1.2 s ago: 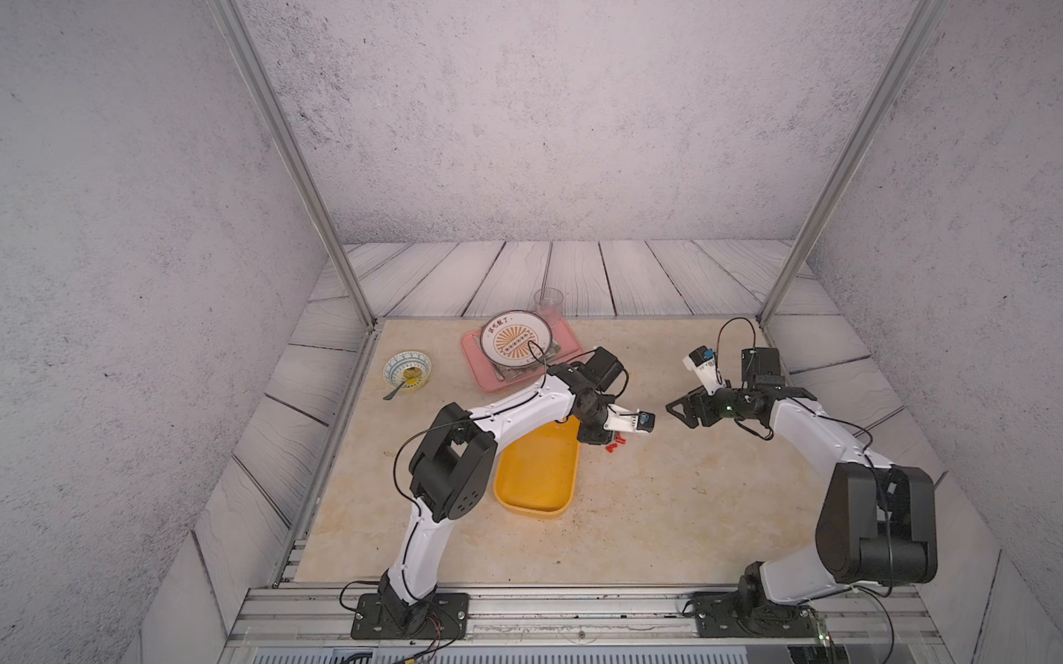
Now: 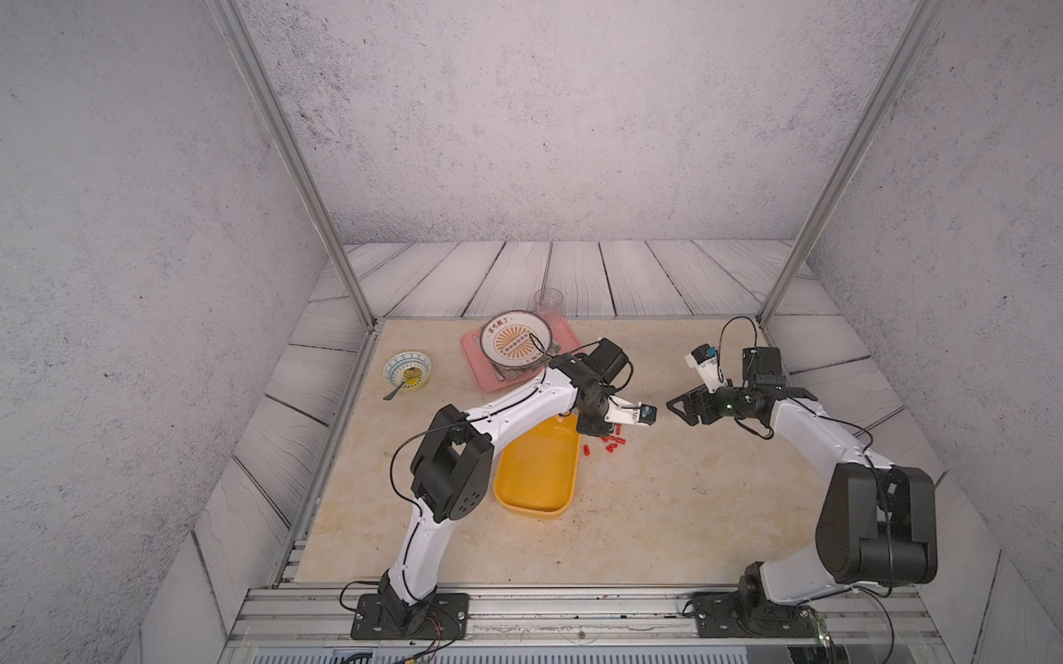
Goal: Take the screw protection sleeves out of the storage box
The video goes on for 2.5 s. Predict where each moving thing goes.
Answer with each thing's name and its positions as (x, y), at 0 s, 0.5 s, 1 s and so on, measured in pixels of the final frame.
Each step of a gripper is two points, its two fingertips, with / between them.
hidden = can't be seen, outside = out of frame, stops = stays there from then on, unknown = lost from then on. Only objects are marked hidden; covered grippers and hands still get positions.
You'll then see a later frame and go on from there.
robot's left gripper: (610, 419)/(608, 431) (556, 379)/(562, 398) (415, 384)/(458, 399) (388, 426)/(431, 421) (399, 411)/(440, 406) (398, 409)/(439, 404)
robot's right gripper: (669, 405)/(691, 395) (697, 386)/(732, 371) (734, 377)/(784, 370) (699, 420)/(742, 422) (694, 410)/(735, 412) (692, 403)/(733, 404)

